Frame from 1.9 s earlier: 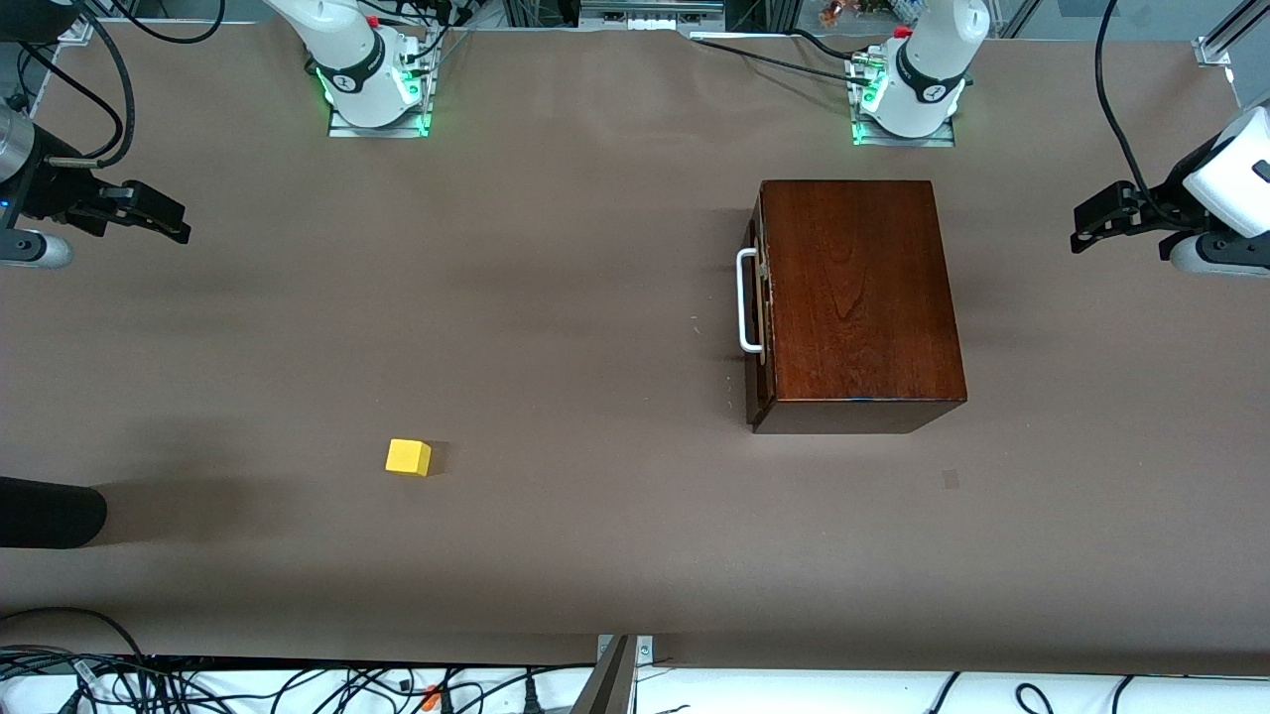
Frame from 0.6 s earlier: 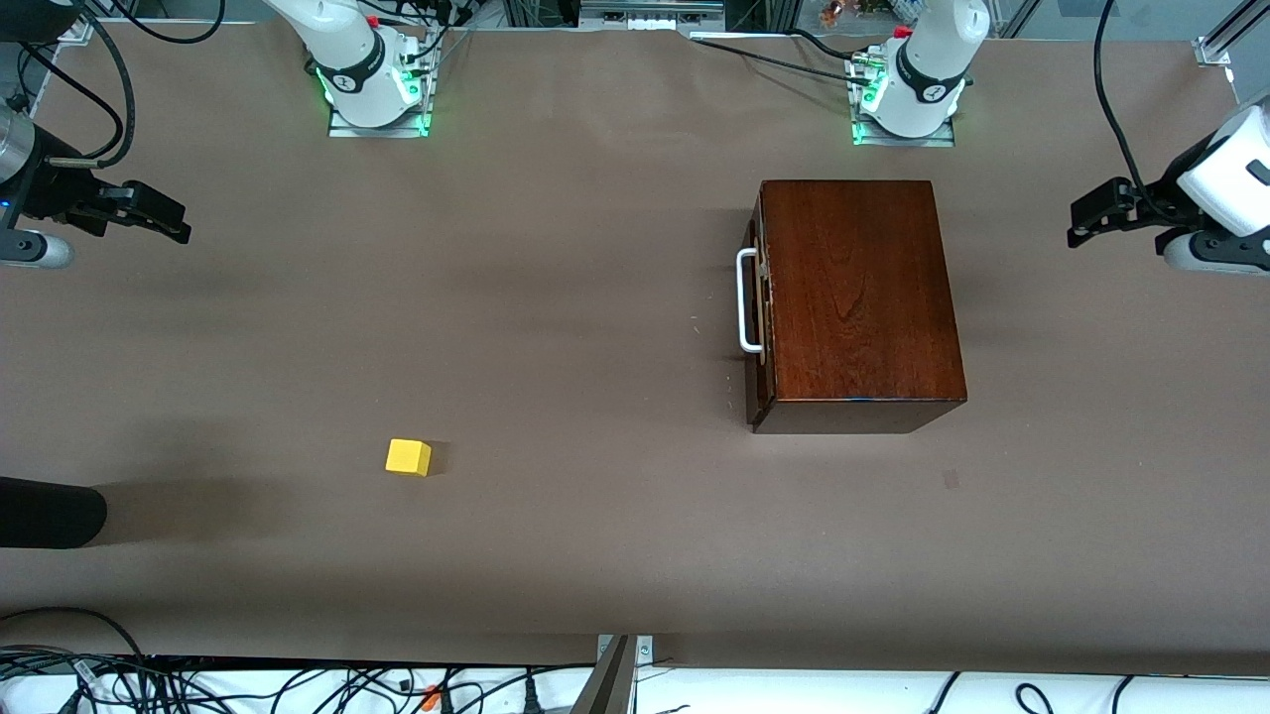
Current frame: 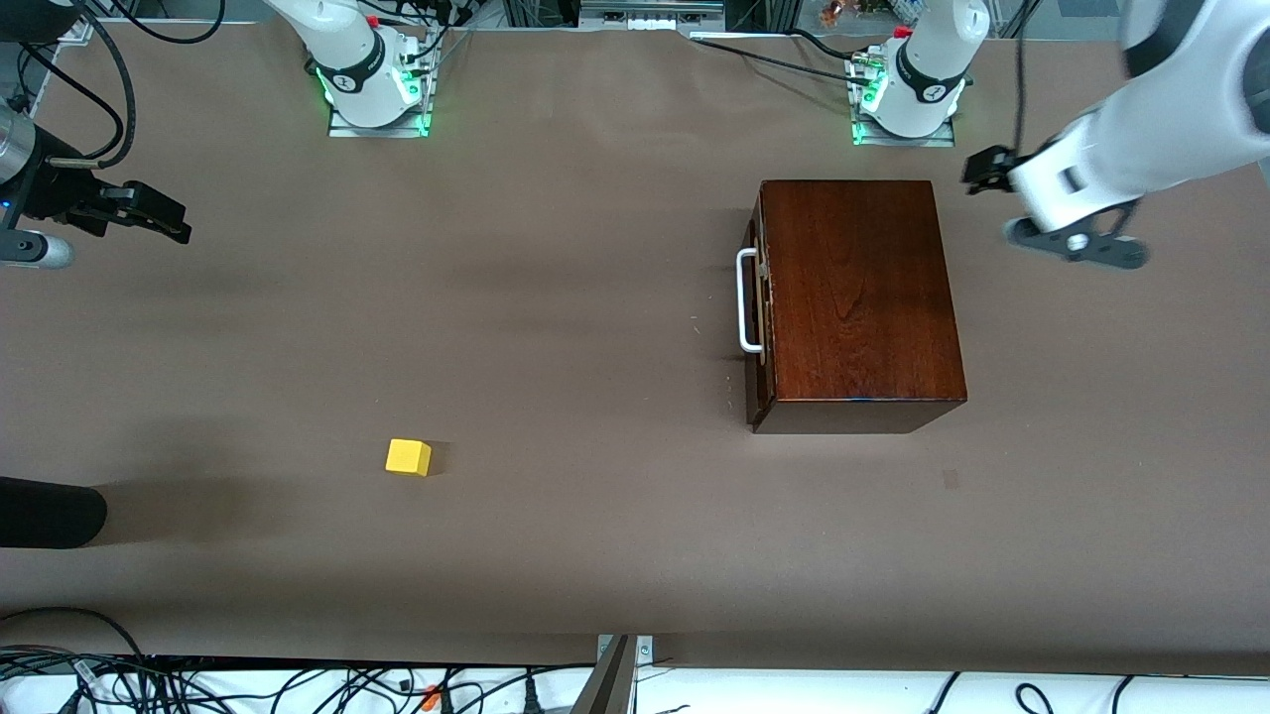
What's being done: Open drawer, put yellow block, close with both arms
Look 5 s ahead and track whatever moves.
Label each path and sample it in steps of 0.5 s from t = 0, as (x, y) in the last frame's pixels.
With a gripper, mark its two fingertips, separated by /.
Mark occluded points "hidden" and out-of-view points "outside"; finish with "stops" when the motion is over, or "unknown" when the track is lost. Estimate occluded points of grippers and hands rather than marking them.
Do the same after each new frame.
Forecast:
wooden drawer with white handle: (837, 301) (837, 301) (837, 301) (837, 301) (837, 301) (837, 301) (837, 301) (836, 301) (834, 301) (824, 301) (795, 301)
robot's left gripper: (972, 186)/(1047, 203) (820, 224)/(888, 237) (697, 255)/(758, 264) (683, 278)/(739, 285) (692, 287)/(746, 293) (690, 290)/(744, 297) (689, 293)/(743, 298) (689, 302)/(742, 309) (688, 303)/(741, 310) (674, 304)/(727, 310) (646, 302)/(700, 310)

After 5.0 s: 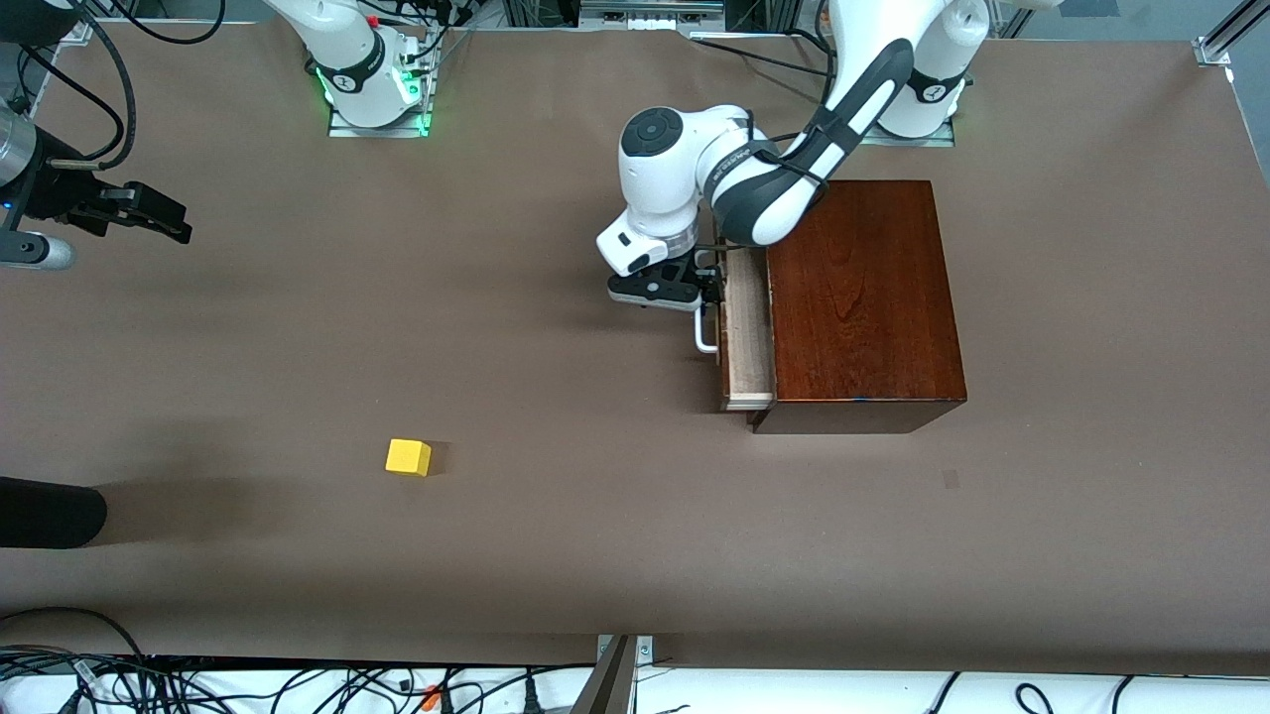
yellow block: (409, 456) (409, 456) (409, 456) (409, 456) (409, 456) (409, 456) (409, 456) (409, 456) (407, 455) (402, 453) (399, 368)
robot's left gripper: (647, 302)/(701, 310) (628, 300)/(681, 308) (625, 300)/(678, 308) (624, 281)/(676, 286) (626, 259)/(682, 261) (737, 249)/(808, 251) (893, 250)/(970, 259) (1032, 248)/(1113, 257) (1070, 222)/(1153, 228) (1079, 224)/(1160, 231) (1083, 249)/(1165, 255)
robot's right gripper: (108, 229)/(184, 236) (106, 233)/(183, 240) (181, 291)/(257, 290) (241, 348)/(316, 347) (282, 391)/(349, 394) (334, 426)/(393, 433) (382, 448)/(436, 460) (374, 456)/(428, 468) (382, 458)/(434, 468) (385, 462)/(417, 465) (335, 389)/(373, 393)

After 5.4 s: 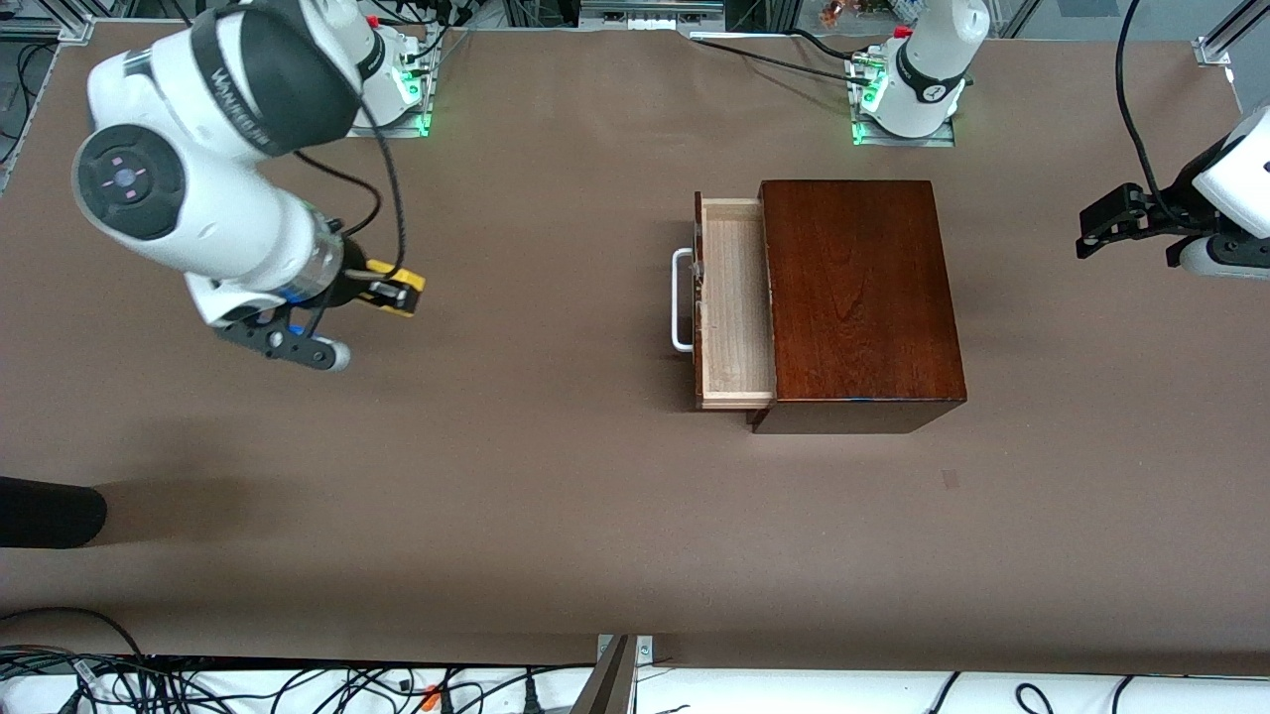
yellow block: (397, 290) (537, 230) (629, 227) (714, 229) (733, 251) (734, 268) stops
robot's left gripper: (1082, 250)/(1166, 257) (1081, 249)/(1165, 257) (1083, 248)/(1167, 255) (1085, 246)/(1169, 258) (1084, 244)/(1168, 256) (1083, 241)/(1167, 253) (1085, 241)/(1169, 253) (1083, 240)/(1166, 253) (1010, 210)/(1087, 232) (825, 207)/(872, 259) (688, 227)/(699, 289)
robot's right gripper: (368, 292)/(406, 305) (514, 223)/(541, 252) (641, 211)/(653, 245) (707, 216)/(708, 250) (728, 239)/(725, 271) (725, 258)/(723, 288) (726, 246)/(724, 294) (674, 217)/(680, 276) (475, 217)/(518, 275) (256, 228)/(328, 263) (115, 226)/(191, 239)

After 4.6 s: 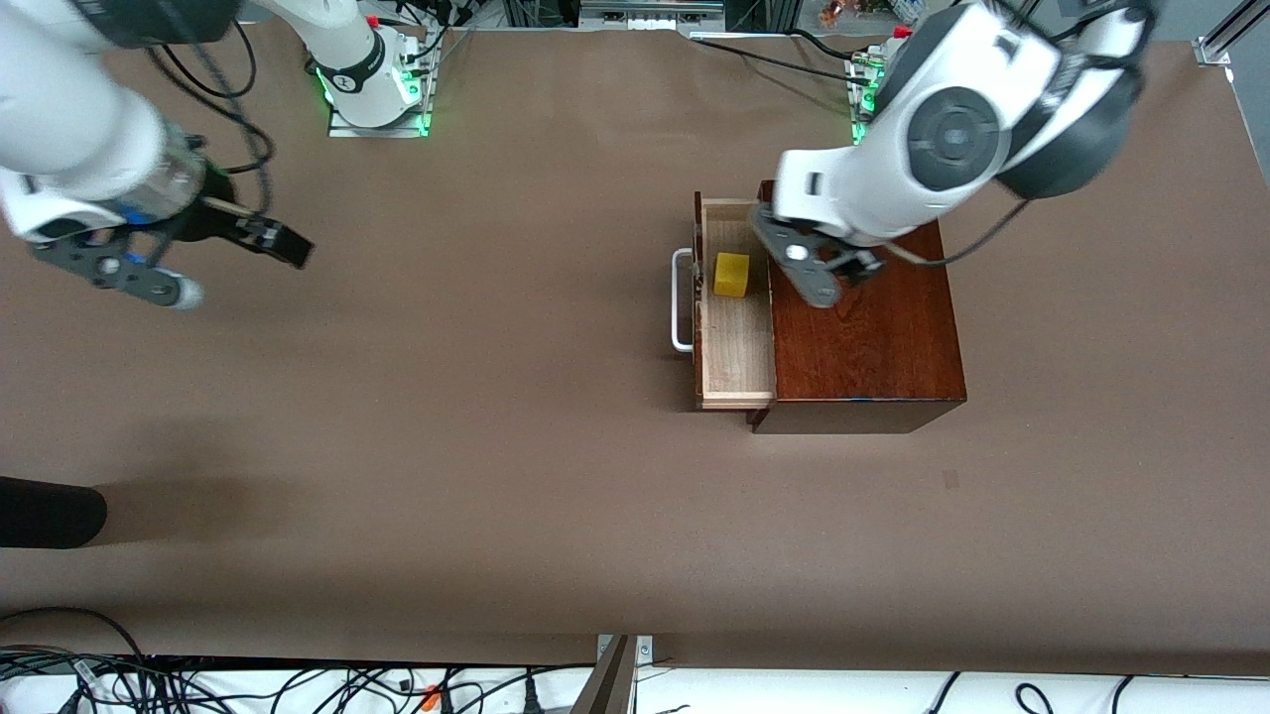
wooden drawer with white handle: (772, 301) (772, 301) (772, 301) (772, 301) (779, 301) (802, 301) (823, 301) (830, 301) stops
robot's left gripper: (793, 211)/(834, 266) (674, 228)/(682, 290) (640, 247)/(634, 302) (662, 266)/(654, 319) (666, 271)/(657, 323) (691, 271)/(684, 324) (715, 277)/(711, 331) (726, 281)/(723, 335) (732, 282)/(730, 337) (705, 253)/(717, 311) (797, 214)/(847, 261)
robot's right gripper: (224, 230)/(298, 260) (100, 227)/(178, 236) (92, 243)/(171, 245) stops

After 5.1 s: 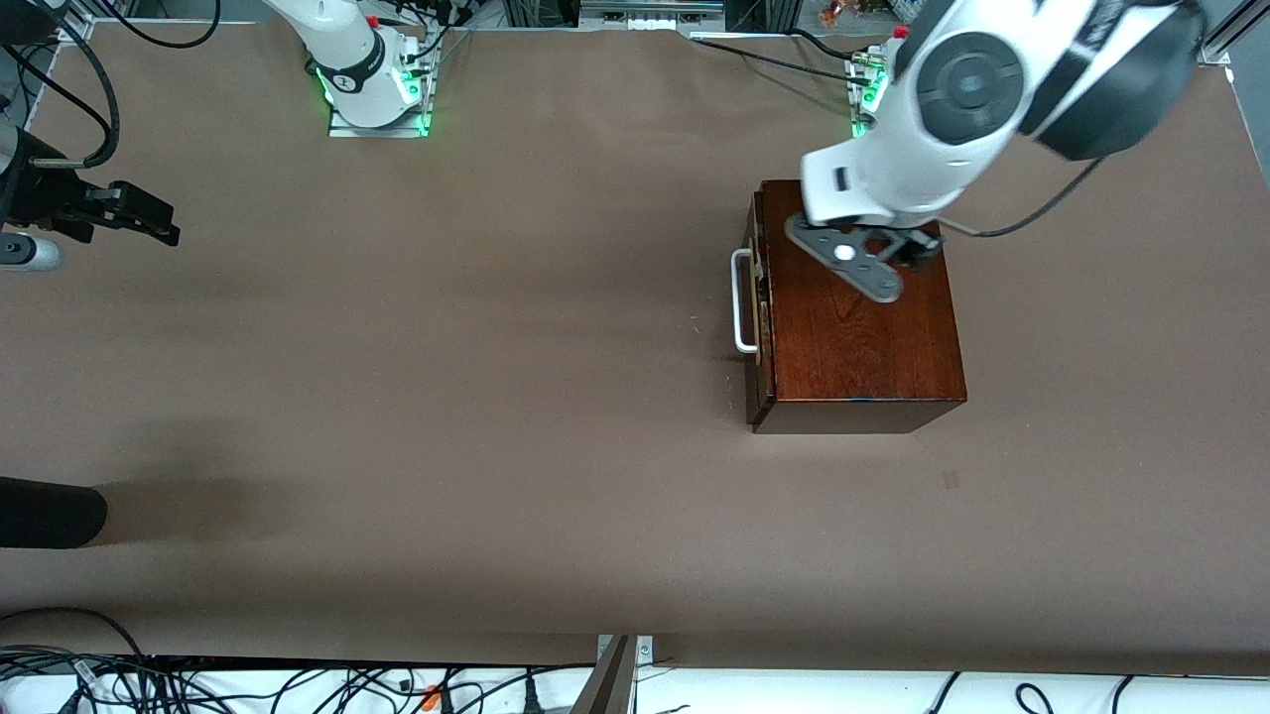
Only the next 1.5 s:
robot's left gripper: (834, 216)/(894, 257) (1000, 235)/(1083, 256) (1069, 240)/(1154, 251) (1074, 246)/(1156, 252)

